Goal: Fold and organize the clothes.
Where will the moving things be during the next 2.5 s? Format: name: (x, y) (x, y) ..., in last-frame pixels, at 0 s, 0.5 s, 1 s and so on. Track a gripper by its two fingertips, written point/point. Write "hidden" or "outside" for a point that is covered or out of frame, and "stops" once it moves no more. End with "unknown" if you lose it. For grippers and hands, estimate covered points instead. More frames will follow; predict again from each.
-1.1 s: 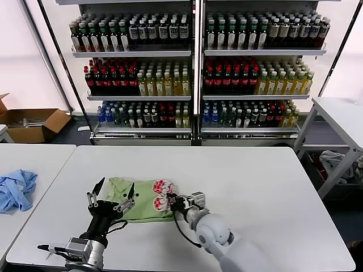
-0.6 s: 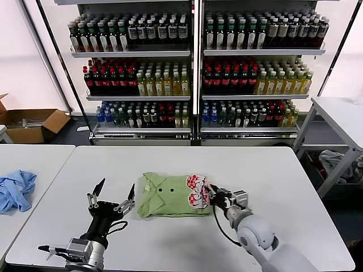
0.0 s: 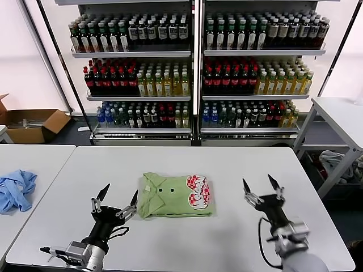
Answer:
robot's left gripper: (109, 184)/(136, 190) (99, 195)/(126, 198) (93, 202)/(121, 205) (92, 204)/(120, 206) (90, 205)/(117, 207) (88, 206)/(115, 208)
robot's right gripper: (262, 175)/(240, 179) (296, 212)/(268, 214) (301, 224)/(271, 227) (302, 227)/(272, 229) stops

